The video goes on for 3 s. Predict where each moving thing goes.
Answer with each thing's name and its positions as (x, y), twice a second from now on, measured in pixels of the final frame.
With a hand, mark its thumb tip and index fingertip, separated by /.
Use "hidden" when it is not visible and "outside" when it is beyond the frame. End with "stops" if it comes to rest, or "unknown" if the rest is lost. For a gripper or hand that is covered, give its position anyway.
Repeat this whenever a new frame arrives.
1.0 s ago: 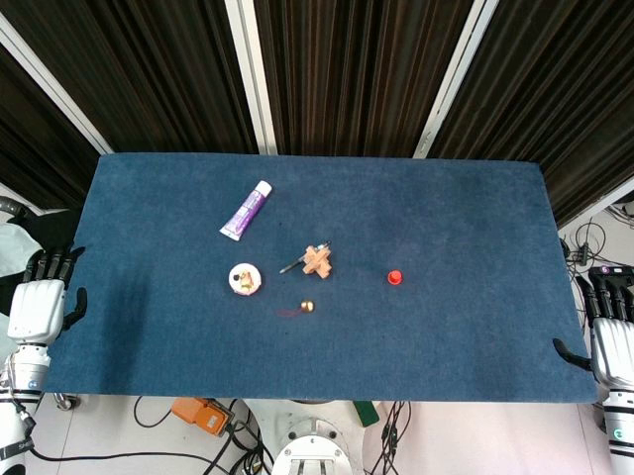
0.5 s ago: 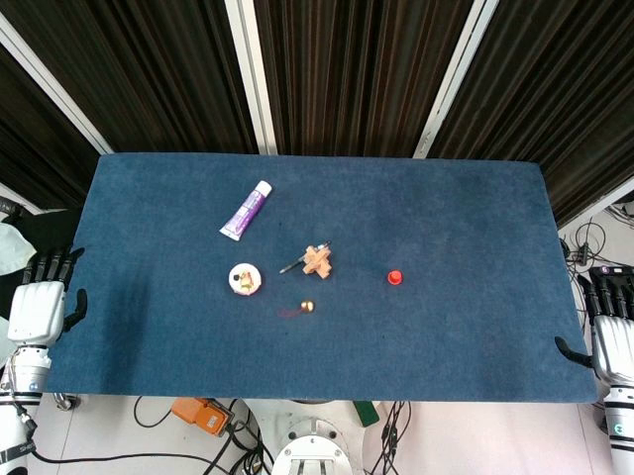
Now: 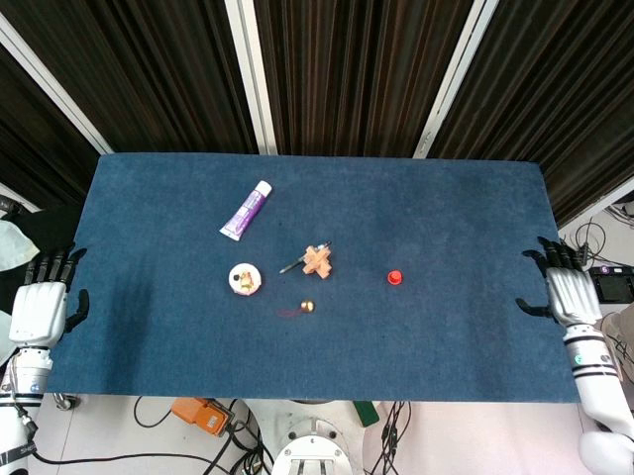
small red cap: (394, 277) (394, 277) (394, 277) (394, 277) (394, 277) (394, 277) (377, 256)
right robot hand: (517, 300)/(523, 253) (438, 301)/(432, 261) (416, 292)/(410, 262) (398, 288)/(393, 263) (393, 287)/(389, 268) (392, 285)/(390, 270) (375, 265)/(372, 249)

